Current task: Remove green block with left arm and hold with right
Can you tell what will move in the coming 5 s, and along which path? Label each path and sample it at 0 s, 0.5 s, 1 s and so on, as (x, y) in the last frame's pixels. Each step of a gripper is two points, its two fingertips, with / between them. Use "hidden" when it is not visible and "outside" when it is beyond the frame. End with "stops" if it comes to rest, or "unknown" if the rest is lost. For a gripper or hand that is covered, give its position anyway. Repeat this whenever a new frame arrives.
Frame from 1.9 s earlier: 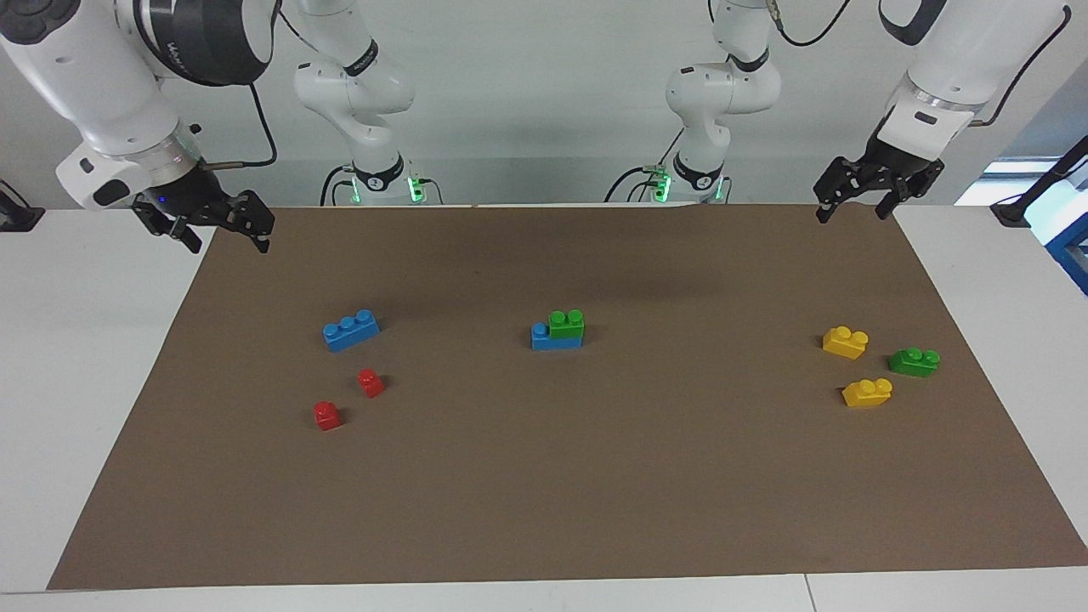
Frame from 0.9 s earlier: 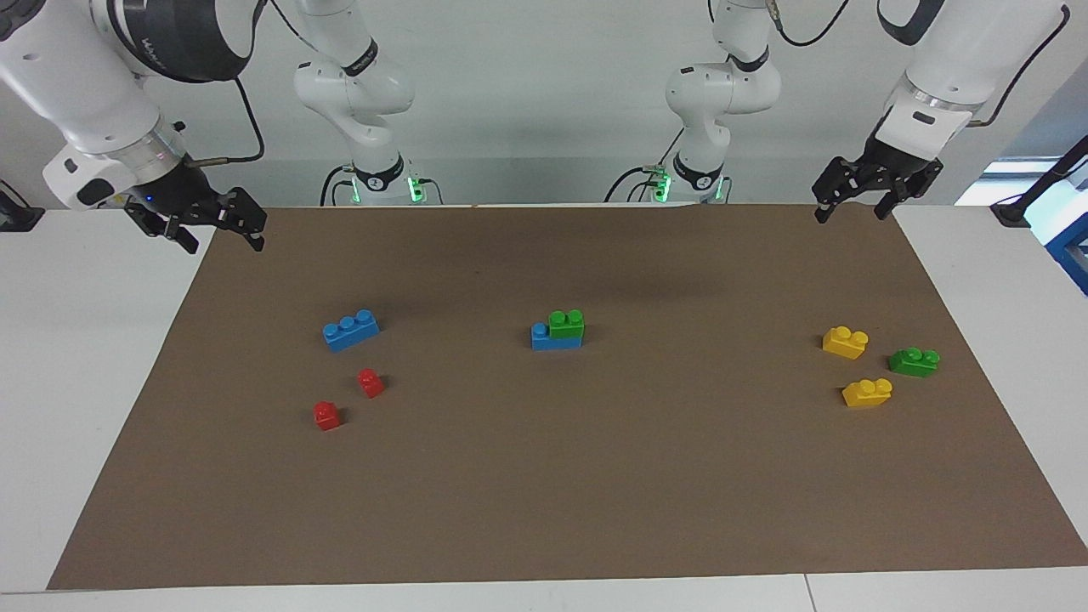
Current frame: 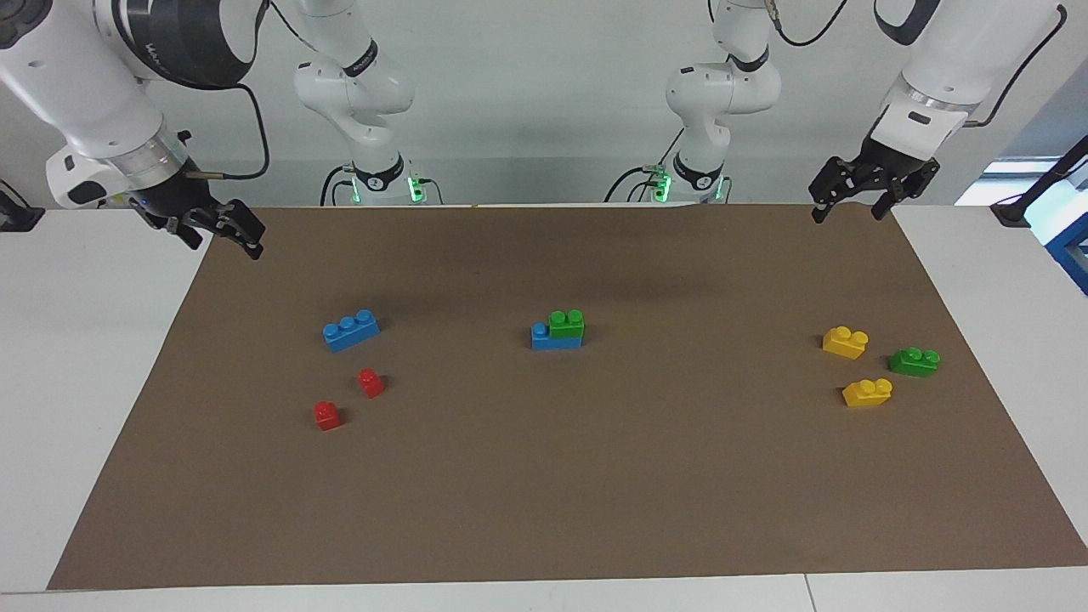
robot's left gripper: (821, 218)/(875, 214) (810, 223)/(855, 207) (790, 241)/(814, 212) (756, 247)/(766, 213) (732, 245)/(737, 209) (699, 252)/(697, 216) (669, 268)/(661, 231) (635, 292)/(627, 254) (619, 305)/(610, 268) (594, 310)/(584, 272) (593, 318)/(580, 281)
robot's right gripper: (216, 242)/(264, 260) (261, 243)/(276, 286) (315, 253)/(318, 301) (349, 277)/(350, 323) (378, 295)/(378, 341) (408, 285)/(404, 327) (447, 291)/(443, 331) (492, 274)/(499, 312) (509, 279)/(516, 316) (516, 296)/(523, 334) (528, 307)/(533, 343)

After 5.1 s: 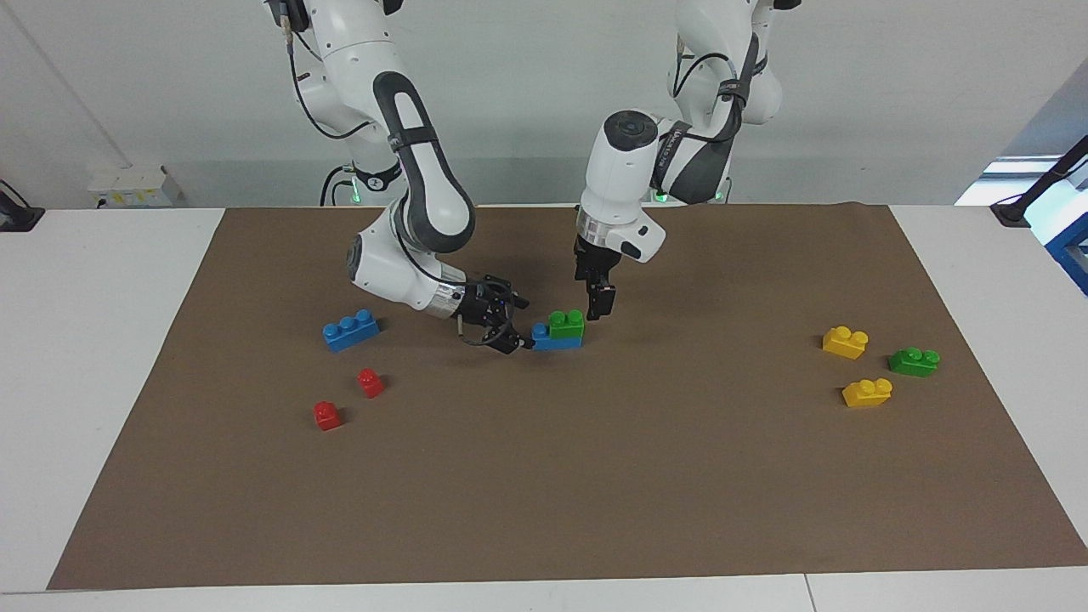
robot's left gripper: (592, 320)/(580, 283) (591, 330)/(579, 293) (584, 338)/(573, 301) (585, 342)/(573, 306) (584, 345)/(569, 309) (580, 345)/(566, 309) (579, 348)/(564, 312) (575, 348)/(562, 315) (573, 344)/(568, 330) (574, 343)/(569, 329) (578, 325)/(572, 312)
robot's right gripper: (528, 307)/(534, 344) (532, 315)/(537, 351) (542, 319)/(546, 355) (545, 324)/(549, 359) (549, 332)/(551, 355) (549, 338)/(551, 352) stops

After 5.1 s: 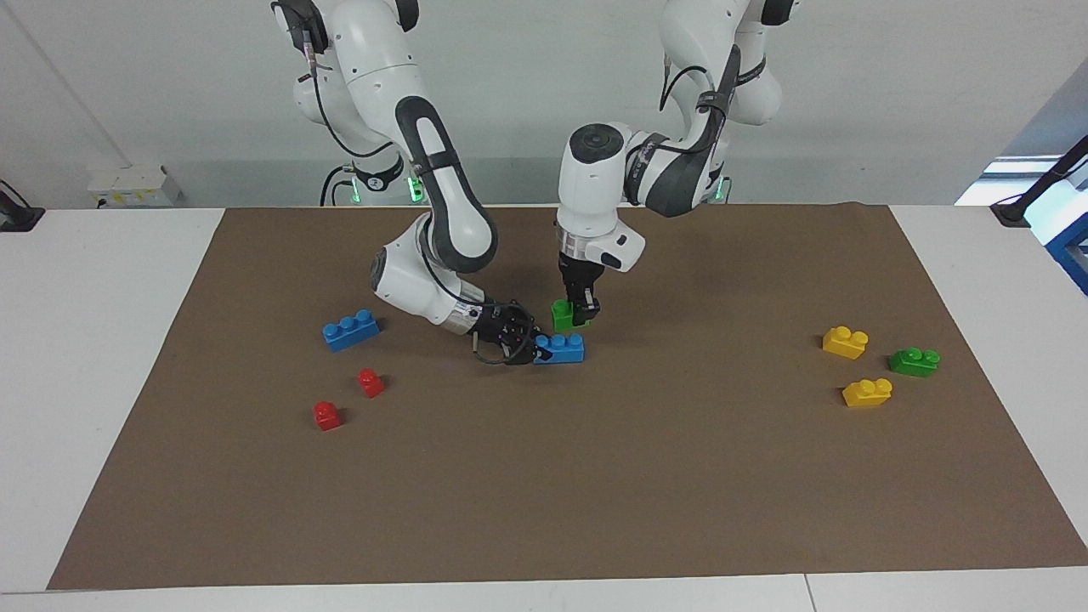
green block: (569, 315) (598, 281) (634, 264) (708, 270) (774, 280) (792, 311) (790, 337) (788, 351) (789, 358) stops
long blue block: (559, 348) (559, 350) (549, 352) (485, 342) (427, 334) (408, 338) (406, 341) stops
robot's left gripper: (579, 323)/(573, 310) (606, 293)/(601, 279) (664, 269)/(664, 254) (730, 279)/(735, 265) (780, 294)/(786, 281) (802, 323)/(808, 311) (795, 351)/(800, 340) (795, 366)/(800, 354) (795, 373)/(799, 361) (790, 378)/(801, 354) (802, 381)/(815, 349)
robot's right gripper: (549, 342)/(551, 356) (550, 343)/(551, 357) (542, 350)/(541, 364) (487, 341)/(487, 356) (416, 329)/(418, 343) (397, 333)/(399, 345) (396, 338)/(398, 349) (398, 341)/(400, 353) (398, 341)/(400, 353) (393, 336)/(397, 361) (386, 337)/(390, 372)

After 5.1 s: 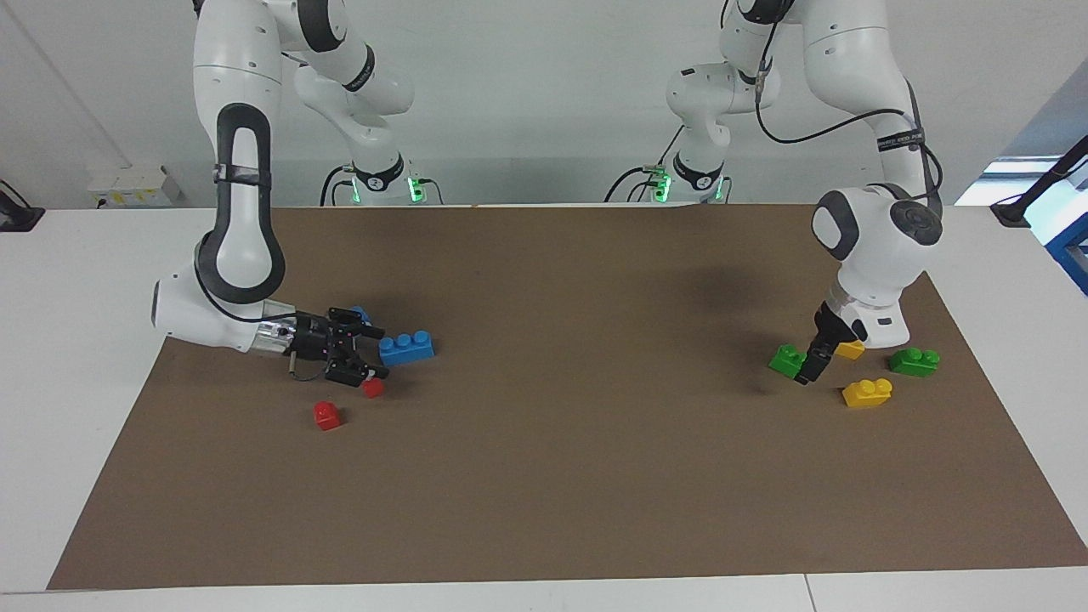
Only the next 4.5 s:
robot's left gripper: (804, 380)/(818, 348) (835, 358)/(849, 327) (852, 332)/(877, 306) (847, 245)/(894, 232) (828, 201)/(883, 197) (837, 192)/(893, 189) stops
robot's right gripper: (385, 337)/(389, 373) (364, 325)/(374, 360) (308, 297)/(339, 321) (224, 275)/(282, 276) (193, 222)/(260, 221) (200, 211)/(264, 212) (200, 215)/(264, 215) (201, 219)/(264, 219) (193, 229)/(258, 229) (187, 230)/(253, 232)

